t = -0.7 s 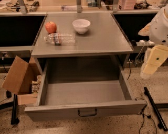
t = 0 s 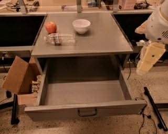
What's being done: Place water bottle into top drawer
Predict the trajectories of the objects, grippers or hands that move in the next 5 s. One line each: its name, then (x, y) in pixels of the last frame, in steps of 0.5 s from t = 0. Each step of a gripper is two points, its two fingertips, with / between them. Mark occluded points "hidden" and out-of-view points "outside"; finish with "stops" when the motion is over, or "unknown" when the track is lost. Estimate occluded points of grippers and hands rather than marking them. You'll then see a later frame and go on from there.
clear plastic water bottle: (60, 38) (60, 38) (60, 38) (60, 38) (60, 38) (60, 38) (60, 38) (60, 38) (59, 39) (58, 41) (57, 44)
robot gripper: (140, 73)/(135, 31) (119, 62)/(115, 25) (106, 56)/(103, 23) (96, 53)/(94, 22) (86, 49)/(85, 21) (79, 48)/(79, 22) (74, 48)/(74, 25) (70, 49)/(70, 28) (68, 48)/(68, 32) (66, 48)/(67, 36) (69, 49)/(67, 37)

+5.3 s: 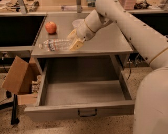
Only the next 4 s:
clear plastic water bottle: (58, 45) (57, 51) (58, 58) (60, 68) (67, 75) (71, 78) (74, 81) (76, 84) (77, 87)
robot gripper: (71, 50)/(68, 38) (71, 55)/(67, 42) (71, 62)/(67, 50) (72, 72)/(69, 61) (77, 81)/(75, 70) (80, 85)/(80, 74) (82, 88)/(82, 77) (84, 91)/(84, 78) (86, 95)/(87, 75)

